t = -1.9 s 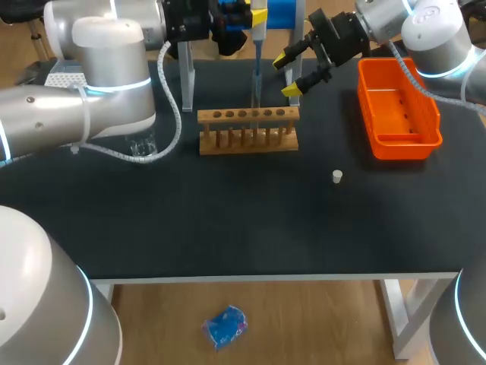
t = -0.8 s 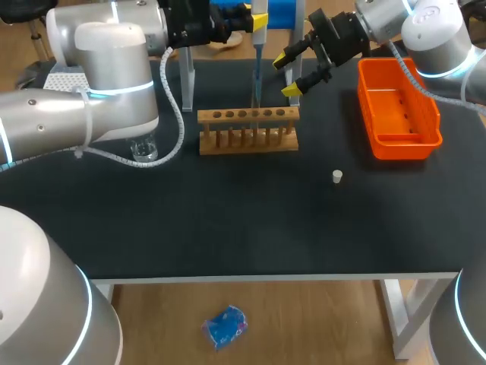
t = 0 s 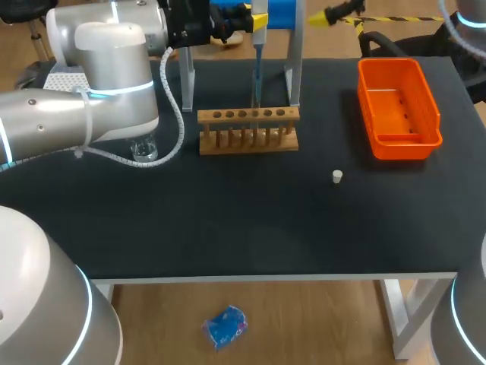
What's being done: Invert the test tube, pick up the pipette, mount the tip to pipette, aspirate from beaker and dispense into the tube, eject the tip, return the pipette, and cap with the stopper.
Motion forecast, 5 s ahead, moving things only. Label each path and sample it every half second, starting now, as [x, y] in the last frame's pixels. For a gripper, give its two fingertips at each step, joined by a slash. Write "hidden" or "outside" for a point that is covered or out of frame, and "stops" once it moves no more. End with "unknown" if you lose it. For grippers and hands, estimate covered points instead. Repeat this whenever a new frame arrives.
robot's right gripper: [305, 22]/outside outside outside outside outside outside outside outside outside outside outside

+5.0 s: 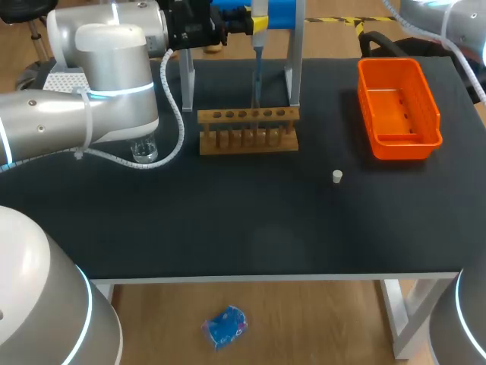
robot's right gripper: outside outside outside outside outside outside outside [335, 18]/outside [323, 37]/[314, 14] [303, 72]/[298, 47] [294, 90]/[289, 65]

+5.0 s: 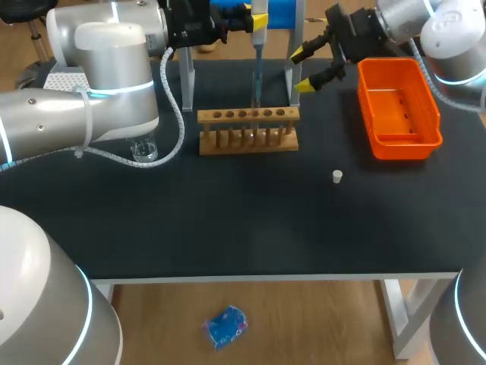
white and blue pipette with tip: [260, 19] [260, 19] [260, 19] [259, 16] [259, 9] [259, 3] [262, 0] [264, 0] [275, 0] [292, 0] [294, 22]
robot's left gripper: [264, 10]/[268, 16] [264, 10]/[268, 16] [264, 10]/[268, 16] [263, 8]/[266, 13] outside/[266, 5] outside outside outside outside outside outside/[310, 6]
robot's right gripper: [294, 90]/[289, 65] [287, 96]/[283, 71] [287, 96]/[283, 71] [287, 96]/[283, 71] [287, 96]/[283, 71] [287, 96]/[283, 71] [287, 96]/[283, 71] [287, 96]/[283, 71] [287, 96]/[283, 71] [293, 89]/[287, 61] [308, 107]/[300, 77]

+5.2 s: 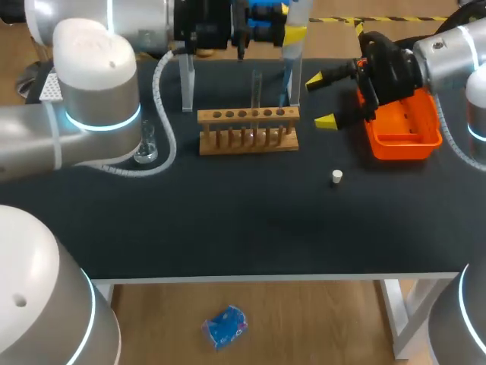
white and blue pipette with tip: [295, 31] [291, 42] [288, 53] [287, 79] [286, 94] [284, 103] [282, 111] [281, 118] stops
robot's left gripper: [304, 19]/[306, 29] [298, 23]/[300, 32] [297, 41]/[298, 51] [295, 72]/[296, 81] [294, 83]/[294, 93] [289, 97]/[290, 106] [287, 106]/[288, 115] [288, 108]/[289, 116] stops
robot's right gripper: [312, 122]/[304, 90] [314, 123]/[305, 91] [312, 130]/[304, 98] [304, 145]/[295, 114] [302, 150]/[294, 119] [298, 139]/[290, 109] [282, 143]/[276, 112] [270, 142]/[266, 112] [266, 135]/[264, 114] [266, 133]/[264, 118] [266, 132]/[265, 123]

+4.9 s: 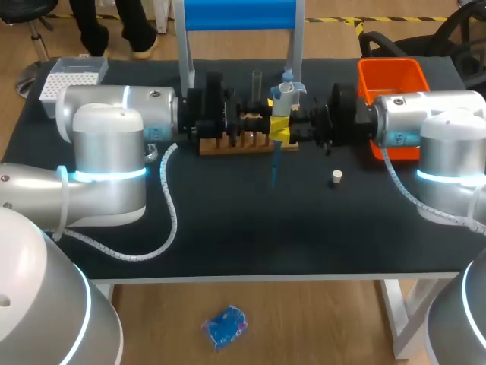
white and blue pipette with tip: [282, 121] [292, 115] [303, 110] [321, 101] [372, 78] [418, 59] [426, 52] stops
robot's left gripper: [288, 110]/[289, 119] [288, 109]/[290, 118] [273, 87]/[282, 118] [266, 88]/[278, 120] [266, 88]/[278, 120] [266, 88]/[278, 120] [266, 88]/[278, 120] [266, 88]/[278, 120] [266, 88]/[278, 120] [281, 60]/[296, 92] [324, 28]/[341, 56]
robot's right gripper: [266, 131]/[265, 123] [267, 131]/[265, 122] [272, 127]/[271, 118] [307, 110]/[306, 101] [358, 85]/[357, 77] [402, 67]/[403, 59] [413, 55]/[413, 47] stops

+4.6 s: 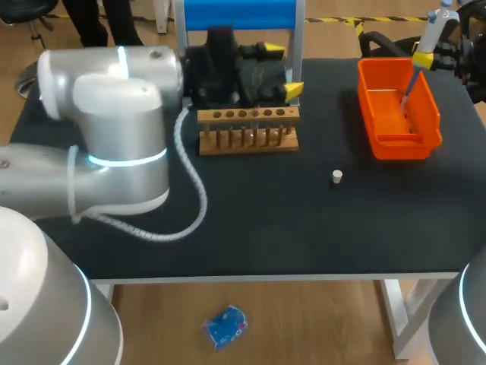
robot's left gripper: [288, 51]/[304, 82] [333, 24]/[350, 52] [357, 22]/[376, 50] [358, 11]/[379, 37] [397, 10]/[404, 18] [424, 6]/[424, 6] [426, 6]/[426, 6] [432, 8]/[432, 8] [438, 8]/[438, 8] stops

